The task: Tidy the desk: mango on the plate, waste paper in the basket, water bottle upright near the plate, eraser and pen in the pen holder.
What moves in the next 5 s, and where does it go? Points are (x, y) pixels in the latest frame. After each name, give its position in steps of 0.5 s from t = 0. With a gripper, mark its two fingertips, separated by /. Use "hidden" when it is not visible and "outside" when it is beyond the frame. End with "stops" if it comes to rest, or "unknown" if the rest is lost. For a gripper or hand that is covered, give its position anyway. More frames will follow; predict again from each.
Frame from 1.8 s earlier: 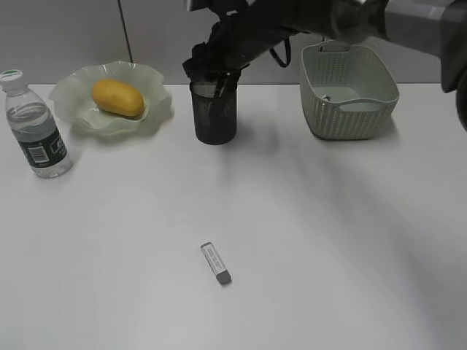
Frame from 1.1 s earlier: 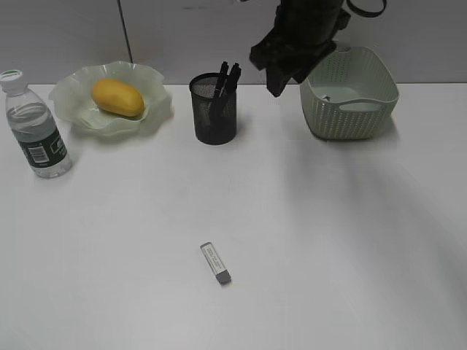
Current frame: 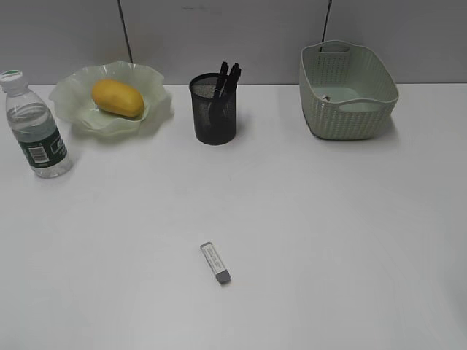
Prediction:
grey and white eraser: (215, 262) (215, 262) (215, 262) (215, 262) (215, 262) (215, 262) (215, 262) (215, 262) (215, 262) (211, 228) (206, 184)
robot's left gripper: outside outside outside outside (64, 178)/(96, 170) (177, 211)/(209, 208) (192, 244)/(224, 240) (193, 257)/(224, 253) (199, 257)/(223, 254) (202, 250)/(214, 249) (202, 165)/(214, 164)
robot's right gripper: outside (334, 114)/outside outside stops

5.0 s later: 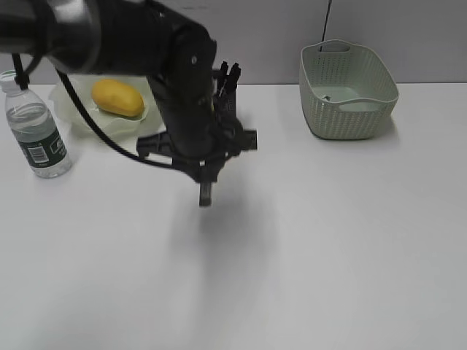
grey and white eraser: (206, 189) (207, 130) (209, 75) hidden hidden hidden hidden hidden hidden hidden hidden
robot's left gripper: (202, 179)/(213, 178) (188, 42)/(199, 39) (204, 55)/(214, 53) (199, 60)/(221, 59) (167, 38)/(195, 40) (130, 52)/(164, 61) (49, 80)/(89, 91) outside outside stops

